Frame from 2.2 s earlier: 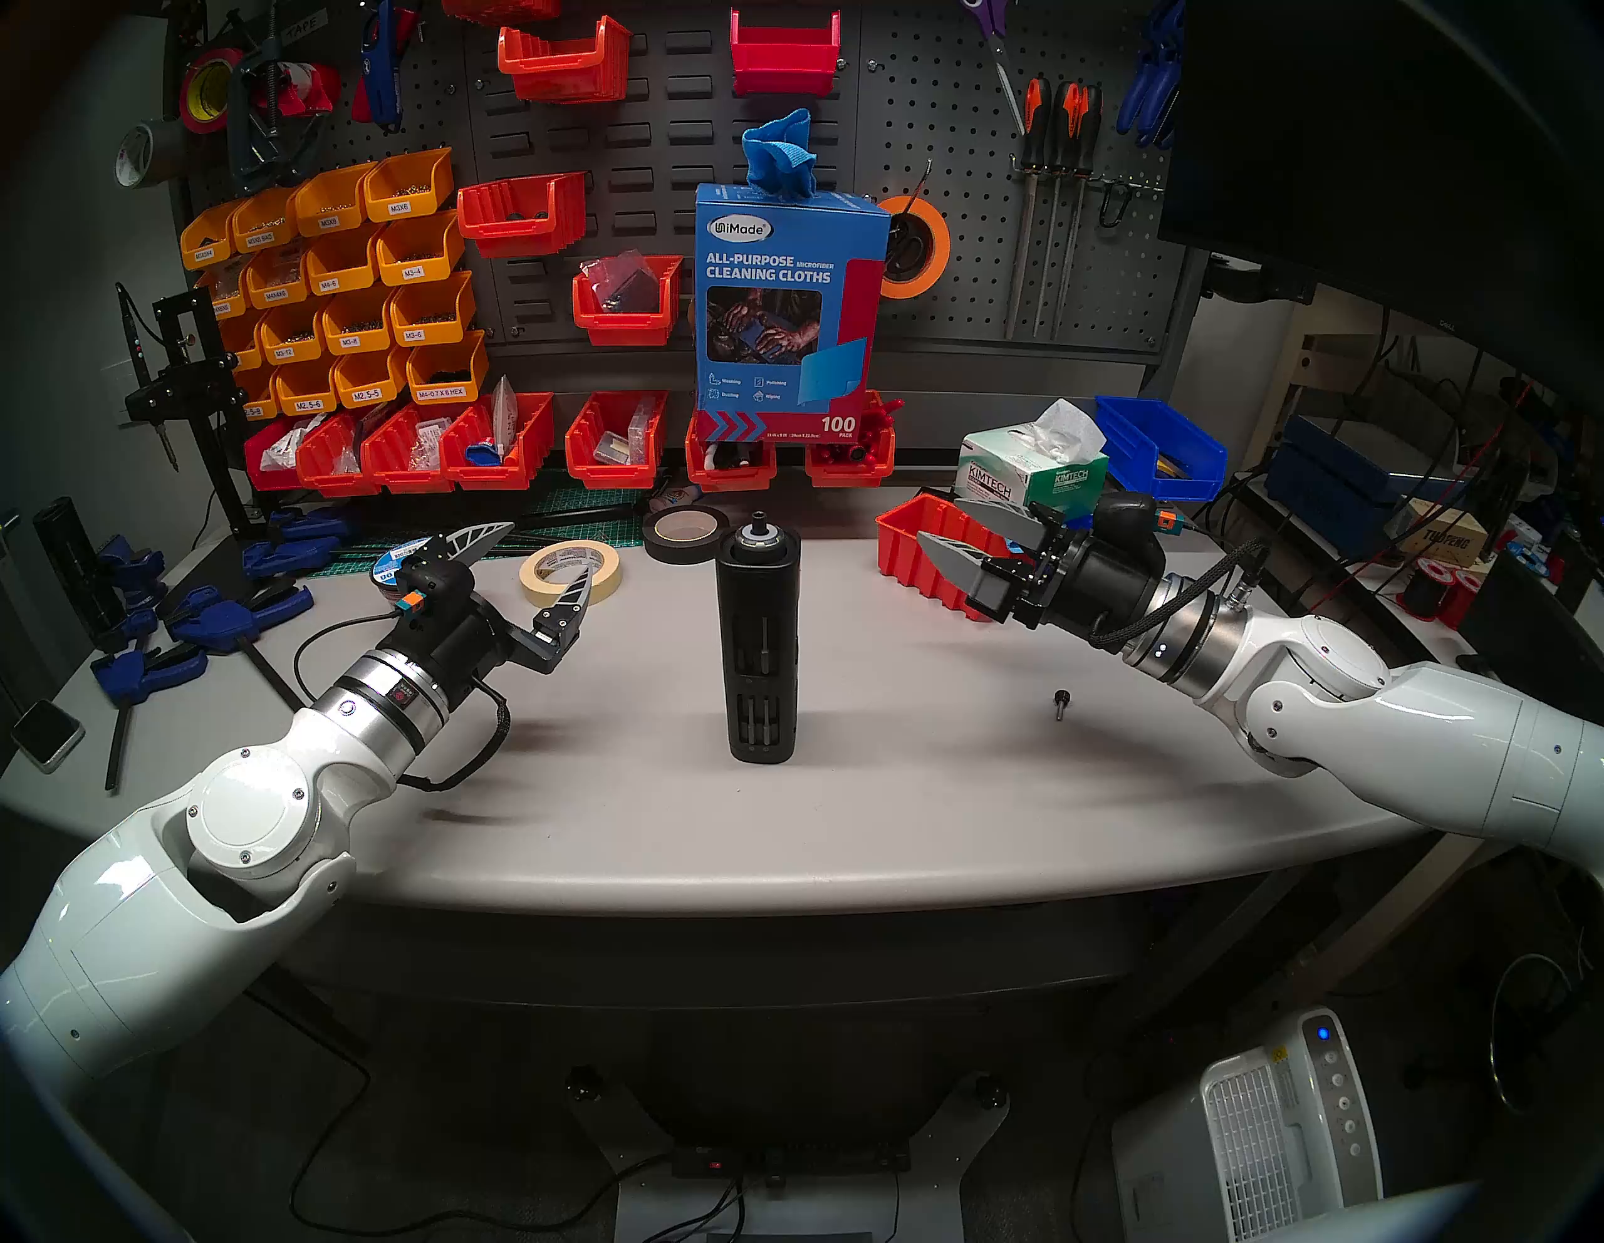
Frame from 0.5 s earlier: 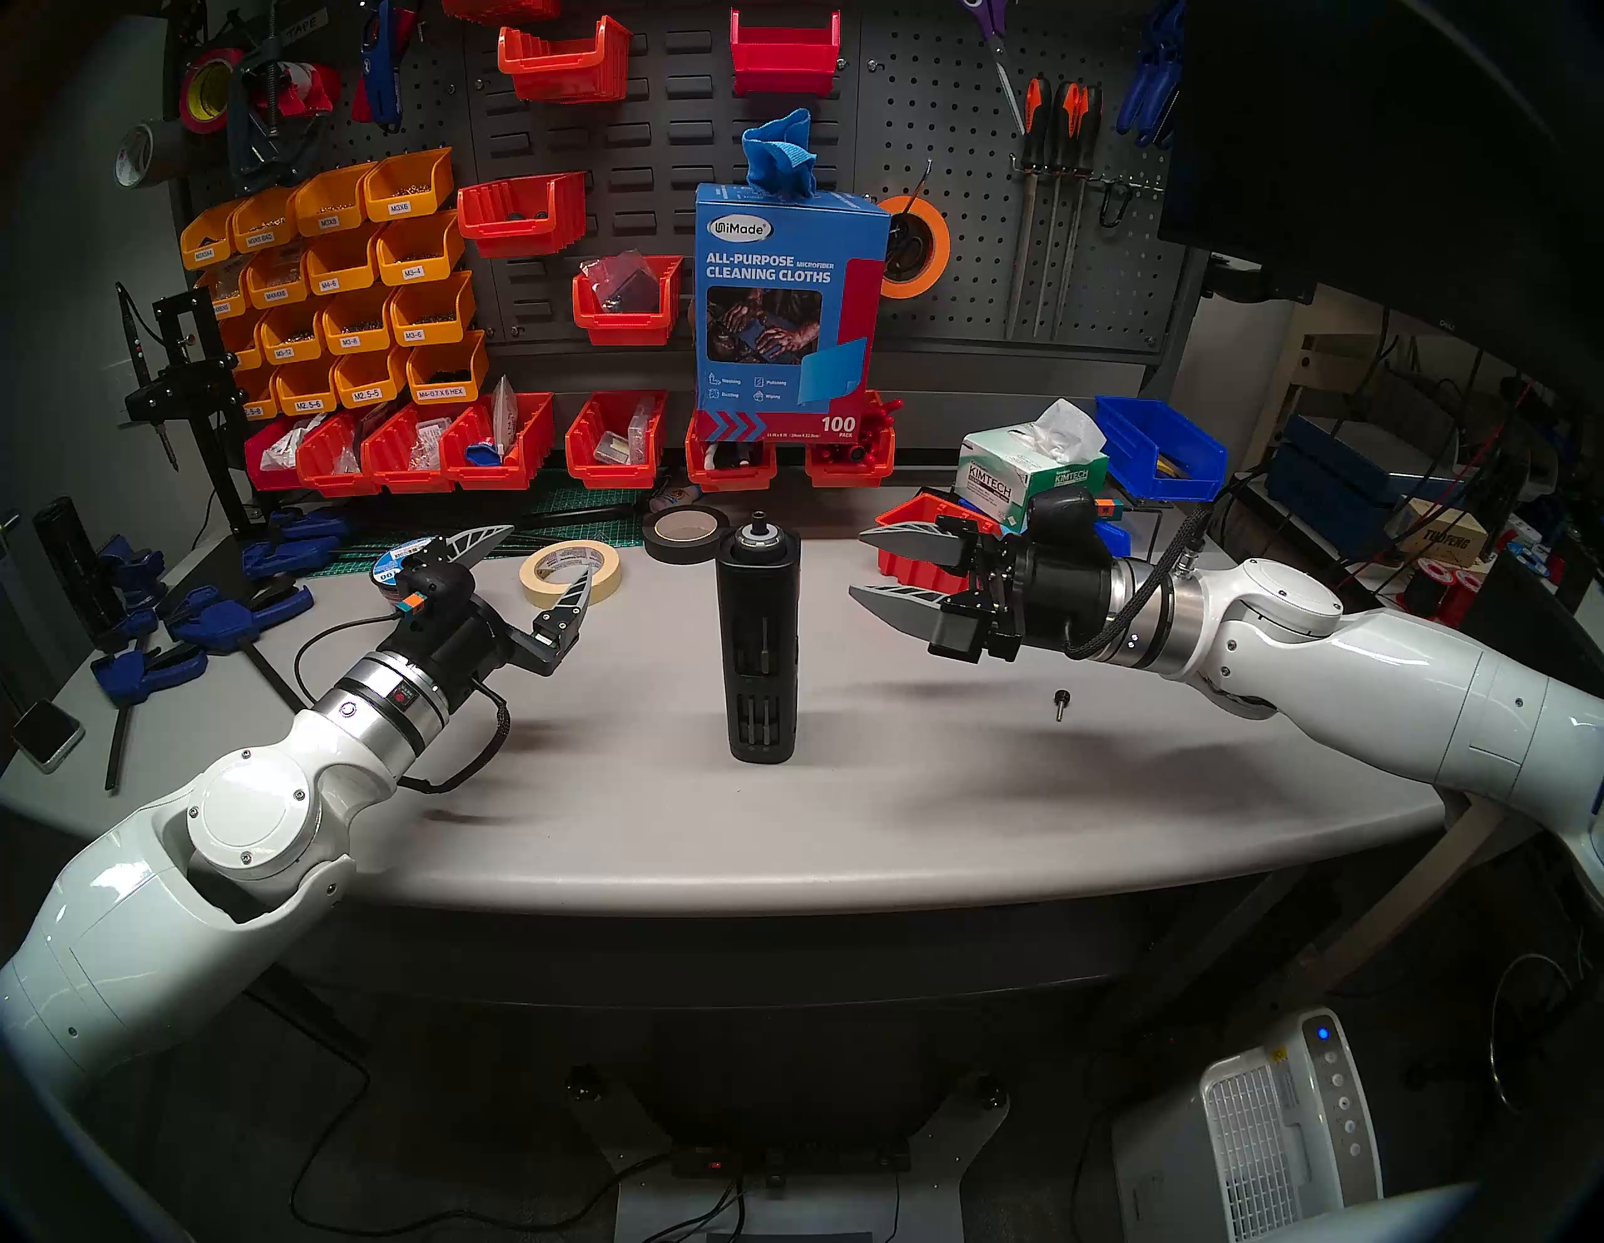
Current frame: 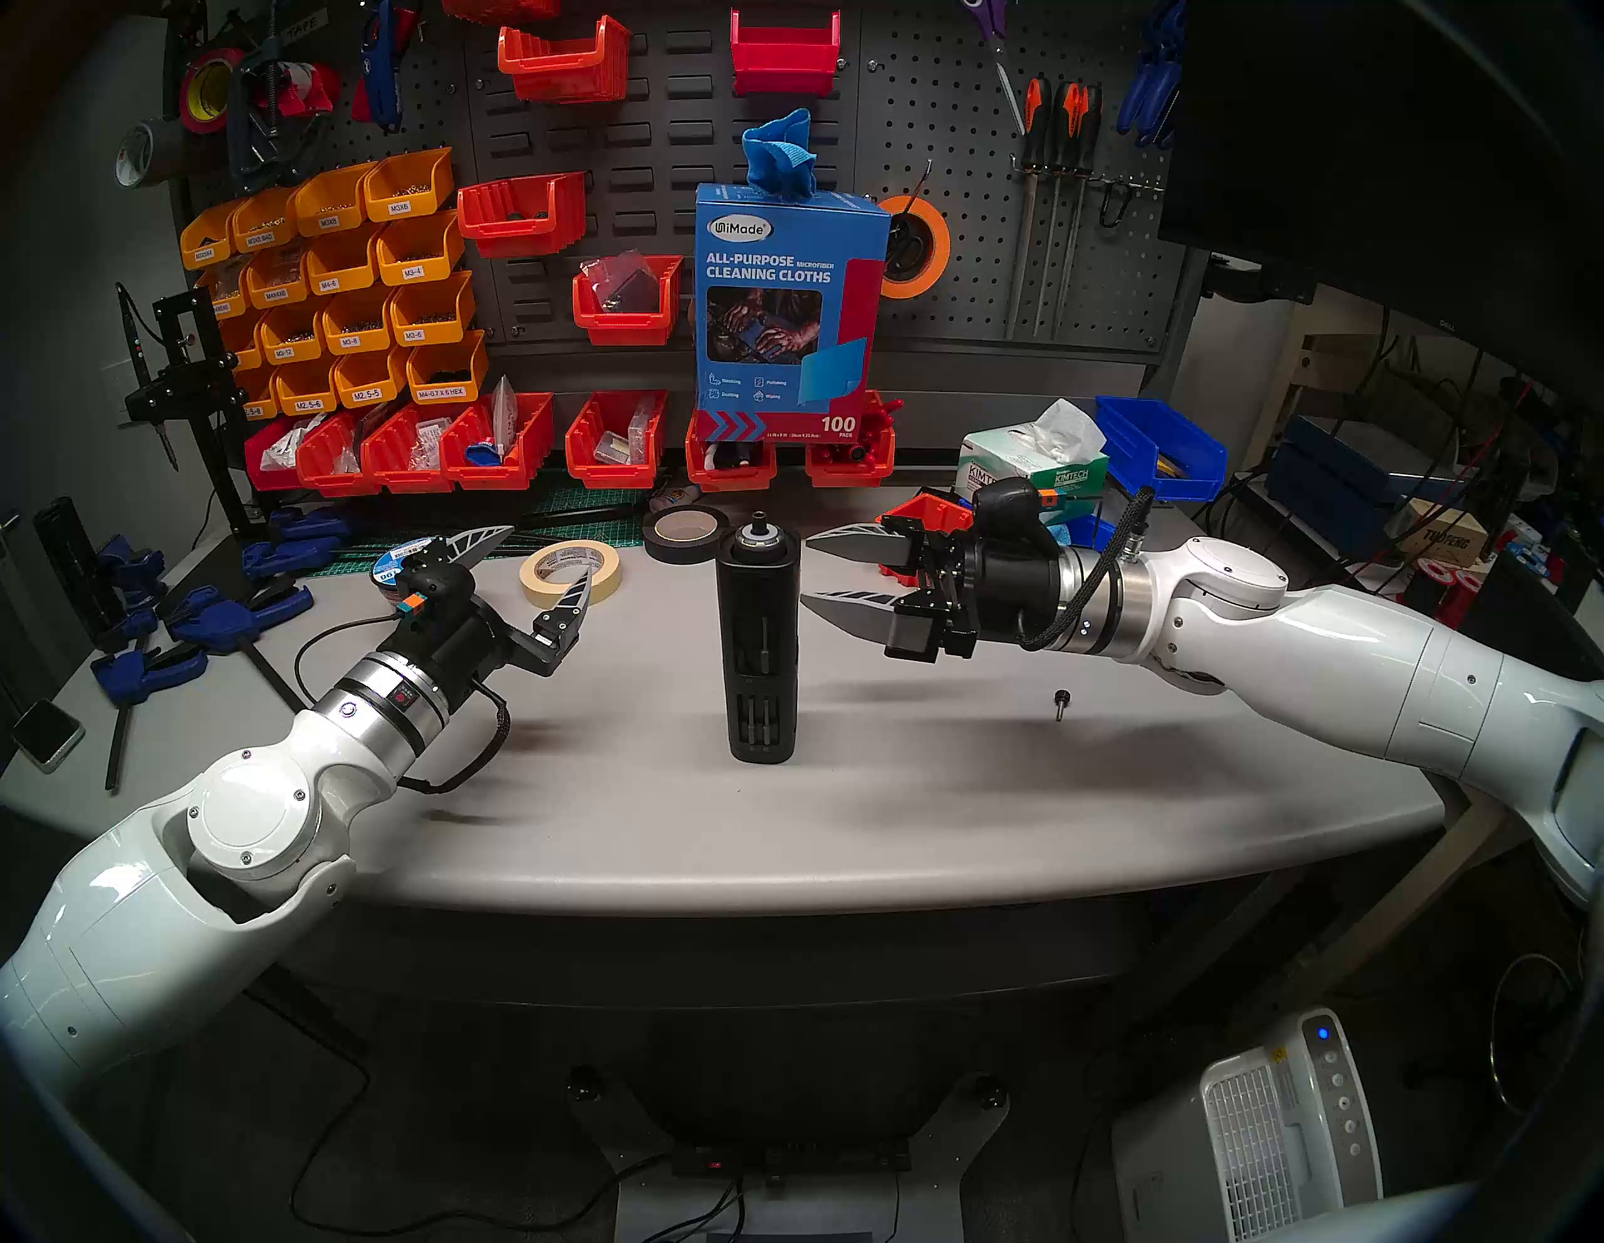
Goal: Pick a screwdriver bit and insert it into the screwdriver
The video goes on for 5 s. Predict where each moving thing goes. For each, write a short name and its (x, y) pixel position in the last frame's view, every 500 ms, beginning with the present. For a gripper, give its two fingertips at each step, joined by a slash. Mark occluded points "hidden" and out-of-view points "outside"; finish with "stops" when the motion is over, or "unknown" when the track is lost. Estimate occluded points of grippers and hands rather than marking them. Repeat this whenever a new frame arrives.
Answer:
black electric screwdriver: (759, 642) (759, 642) (759, 642) (759, 642) (759, 642) (759, 642) (758, 634) (757, 626) (748, 607) (739, 588) (729, 569)
metal screwdriver bit: (744, 719) (744, 719) (744, 719) (744, 719) (744, 719) (744, 719) (743, 712) (742, 704) (732, 681) (722, 657) (712, 634)
robot's left gripper: (483, 552)/(560, 593) (483, 552)/(560, 593) (502, 550)/(578, 593) (515, 549)/(582, 594) (518, 561)/(579, 608) (523, 563)/(583, 610) (520, 553)/(581, 600) (519, 558)/(584, 600) (541, 577)/(609, 613) (577, 610)/(644, 646) (585, 581)/(657, 624)
robot's right gripper: (868, 556)/(873, 608) (845, 557)/(853, 607) (843, 542)/(853, 591) (840, 543)/(852, 591) (810, 553)/(821, 601) (792, 556)/(798, 603) (789, 554)/(791, 595) (789, 553)/(787, 580) (776, 534)/(766, 557) (765, 522)/(751, 543) (762, 510)/(746, 529)

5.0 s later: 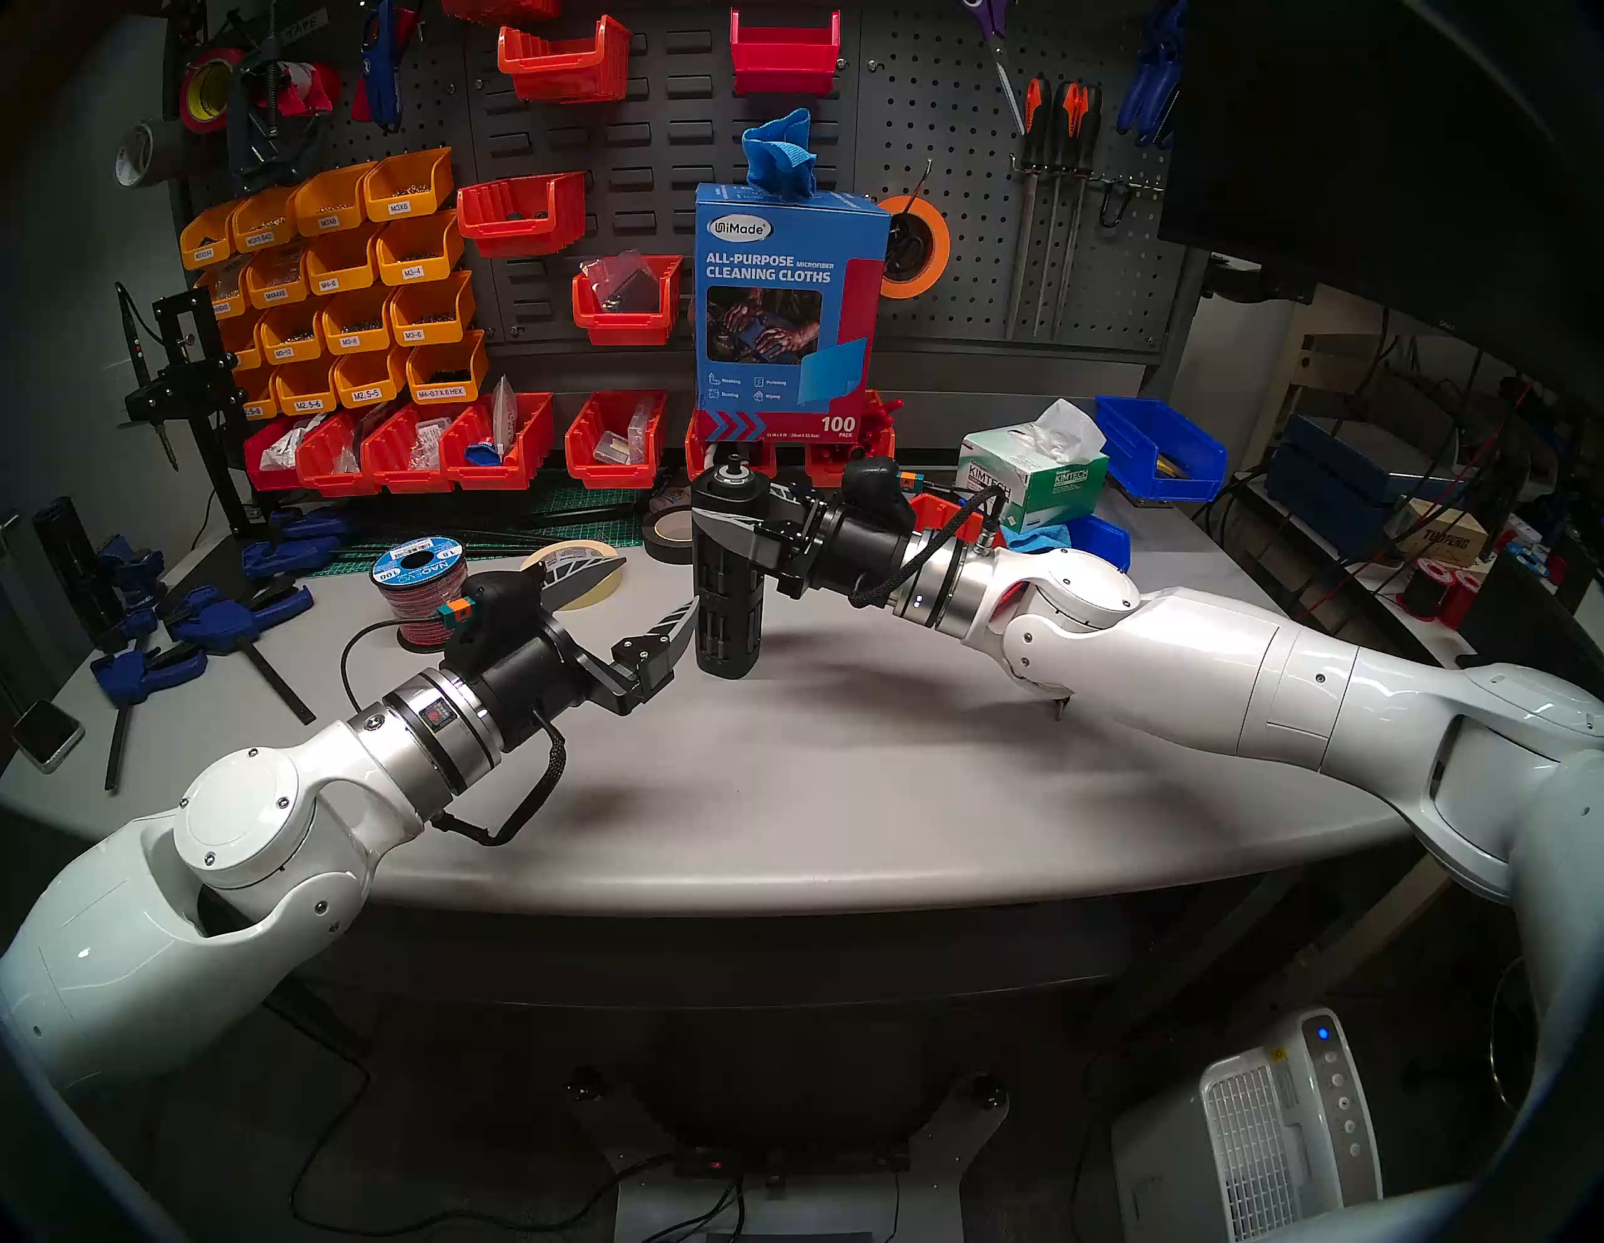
robot's left gripper: (585, 581)/(657, 624) (582, 566)/(657, 611) (579, 557)/(653, 608) (585, 560)/(657, 614) (599, 604)/(674, 646) (586, 566)/(666, 602) (627, 572)/(658, 586) (644, 579)/(689, 601) (642, 569)/(684, 588) (656, 578)/(686, 592) (657, 578)/(697, 596)

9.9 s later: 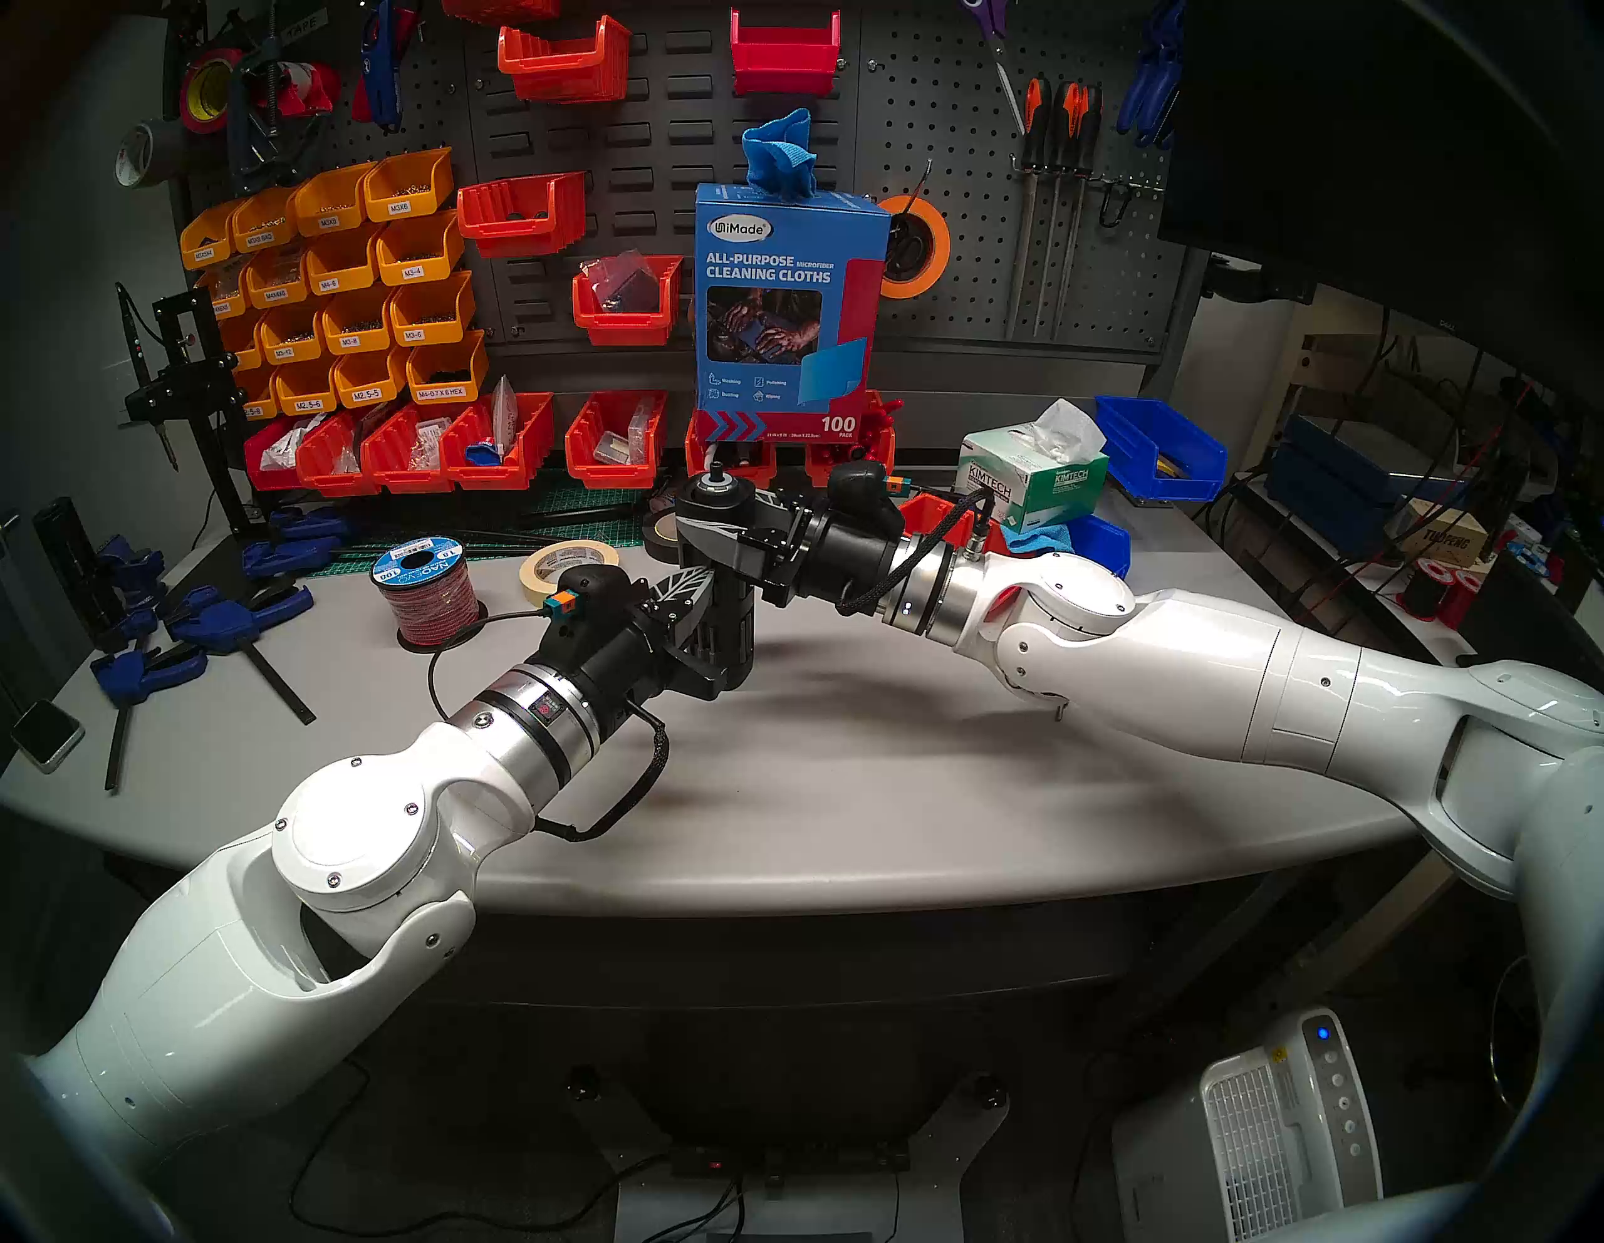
metal screwdriver bit: (707, 581) (687, 581) (659, 539) (661, 499) (664, 459) (682, 444) (696, 437) stops
robot's left gripper: (680, 593)/(684, 595) (658, 599)/(661, 600) (625, 567)/(629, 568) (596, 505)/(599, 506) (612, 475)/(615, 476) (639, 459)/(642, 460) stops

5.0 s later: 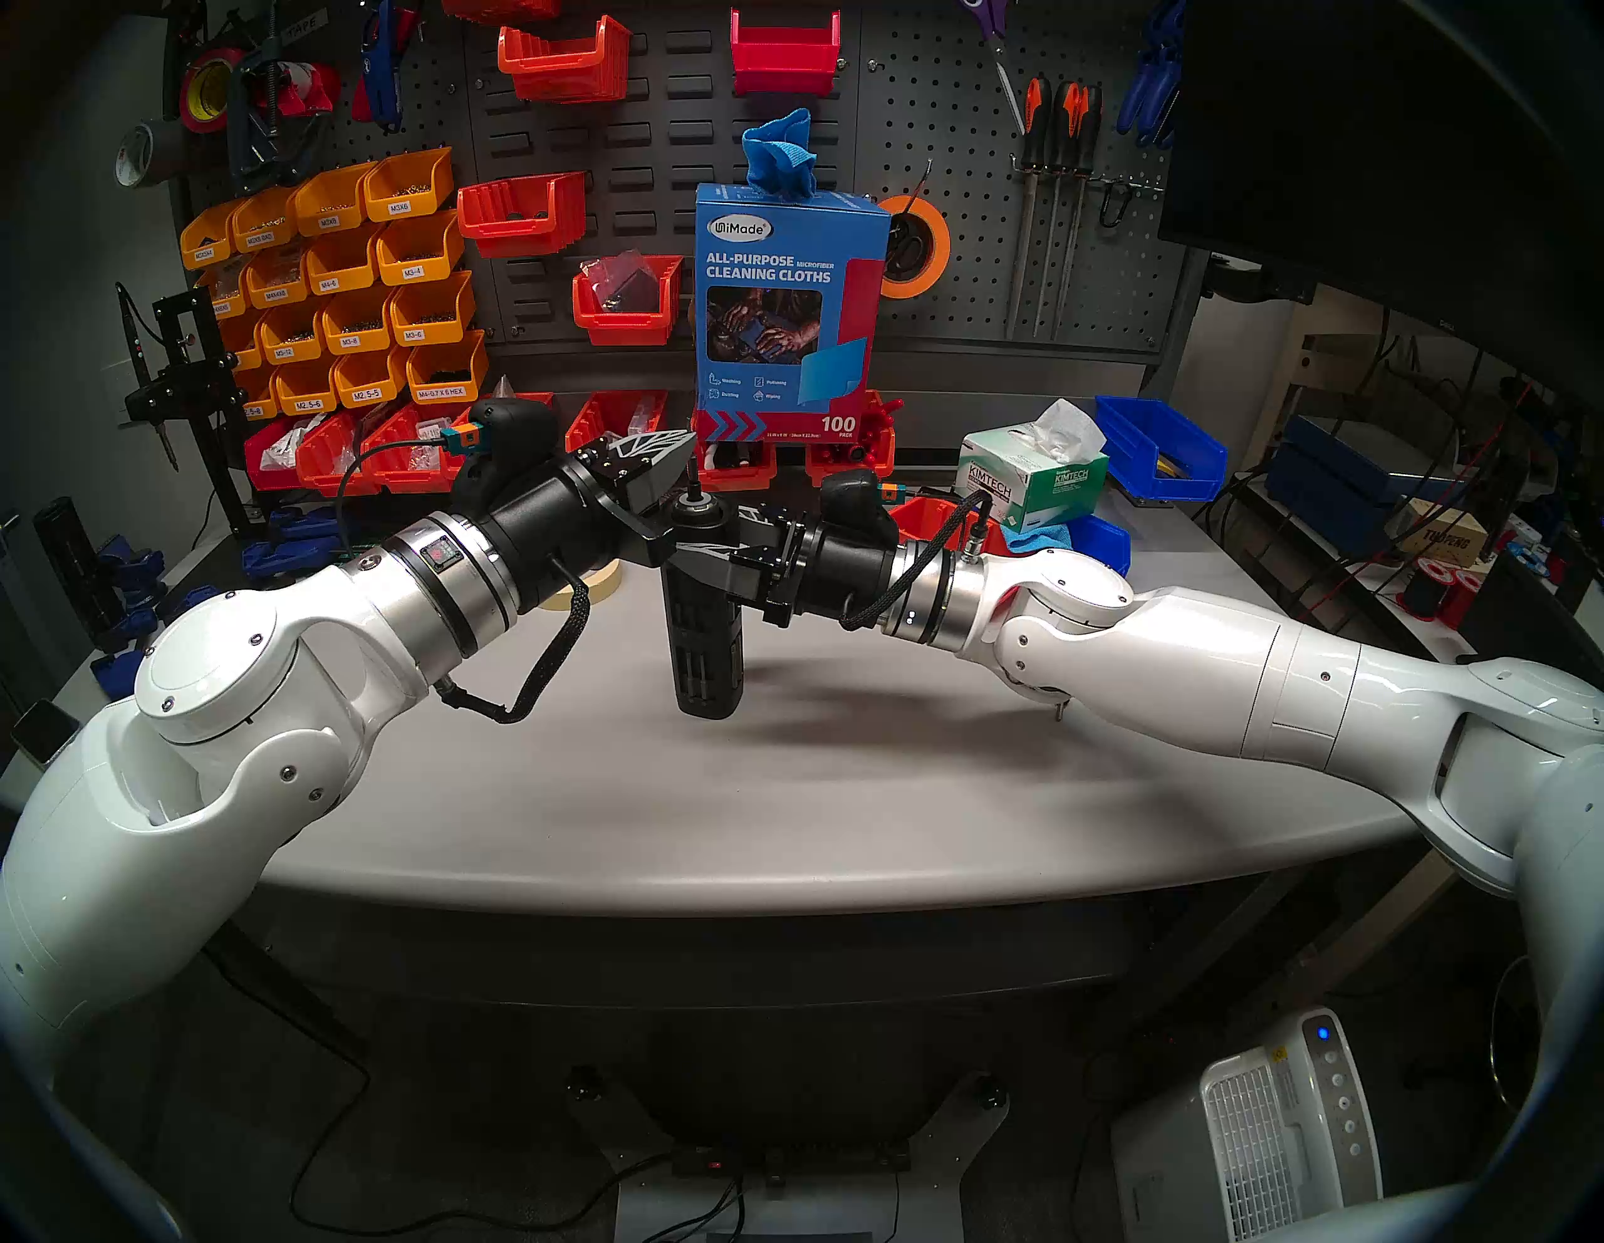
robot's left gripper: (647, 456)/(651, 457) (646, 459)/(649, 460) (645, 466)/(648, 468) (643, 467)/(646, 469) (642, 468)/(645, 469) (642, 474)/(644, 475) (637, 472)/(649, 478) (625, 467)/(674, 494) (619, 459)/(692, 500) (595, 439)/(671, 476) (552, 443)/(630, 476)

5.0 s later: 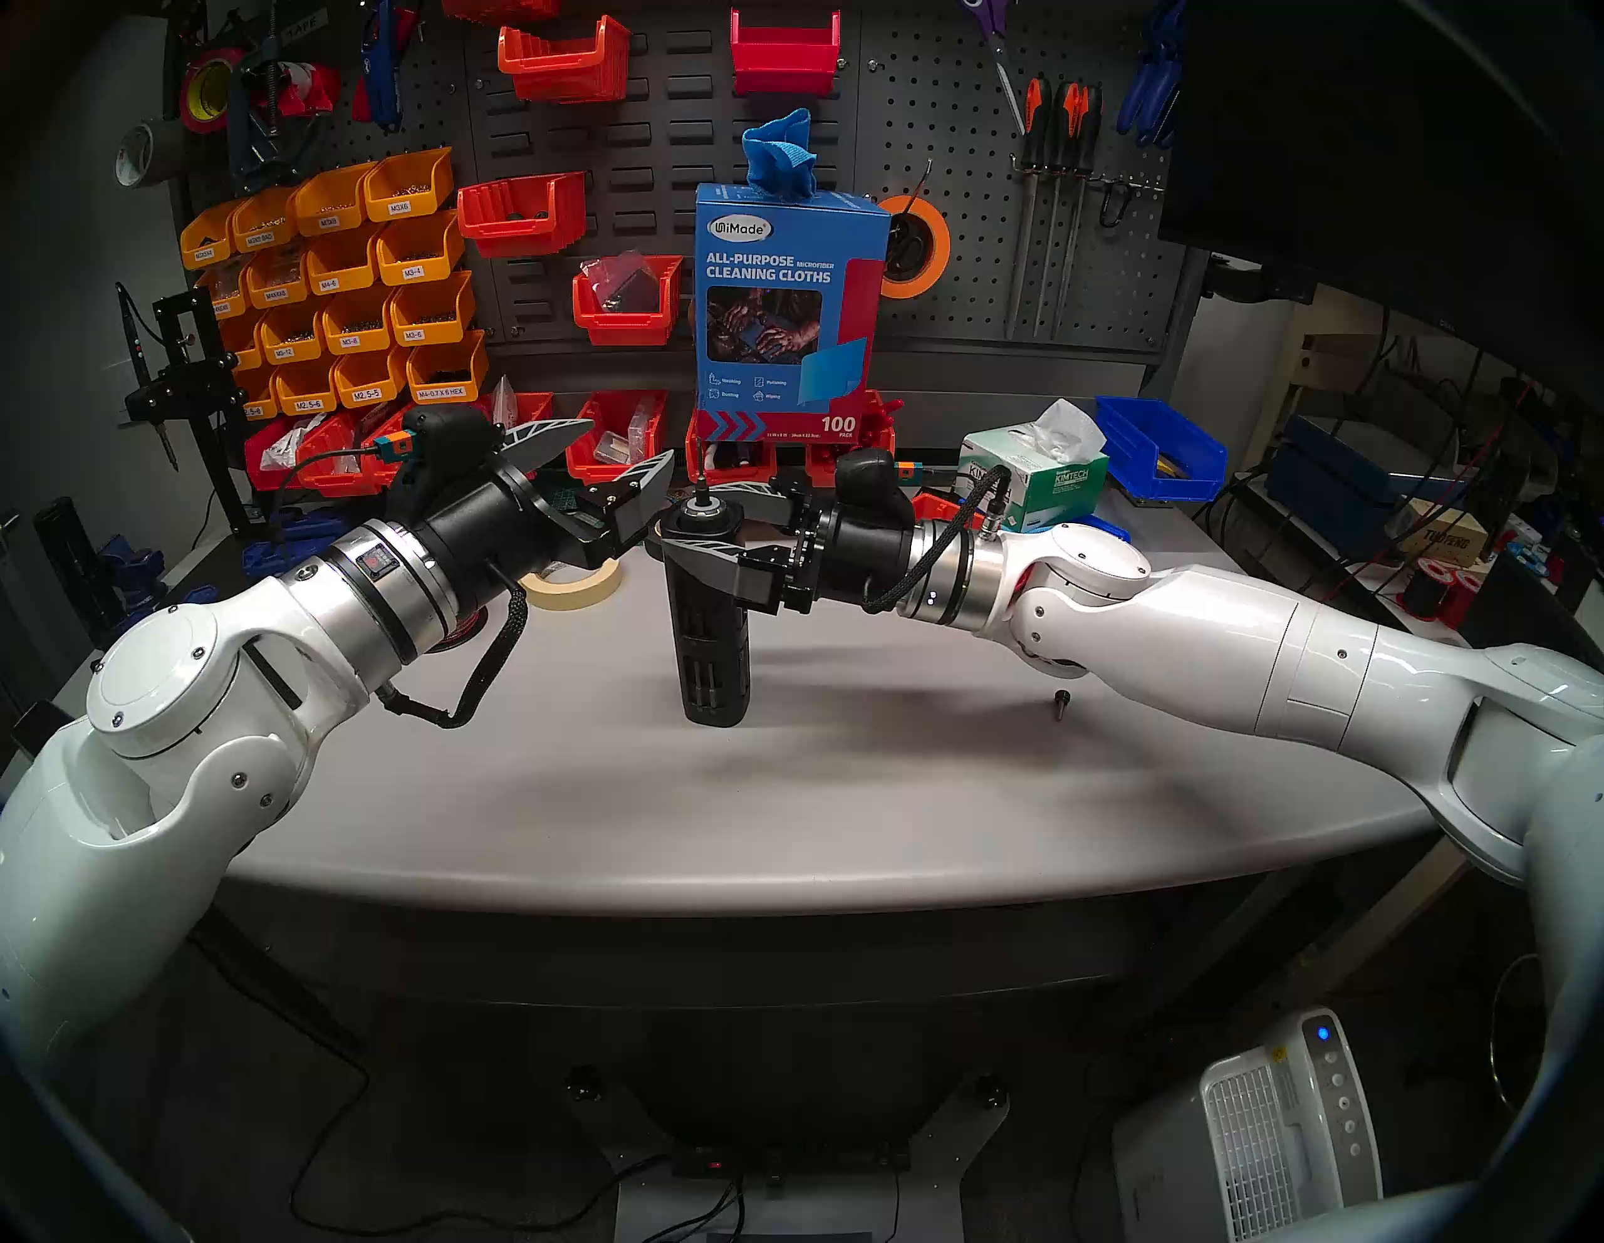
robot's left gripper: (552, 443)/(630, 476) (505, 449)/(588, 482) (477, 492)/(562, 524) (430, 505)/(523, 540) (419, 500)/(519, 541) (454, 517)/(555, 568) (451, 511)/(552, 566) (449, 521)/(547, 581) stops
robot's right gripper: (744, 513)/(726, 560) (747, 476)/(727, 522) (771, 409)/(749, 453) (858, 336)/(827, 366) (946, 329)/(910, 352) (1007, 364)/(969, 385) (1040, 425)/(1000, 448) (1036, 449)/(996, 471) stops

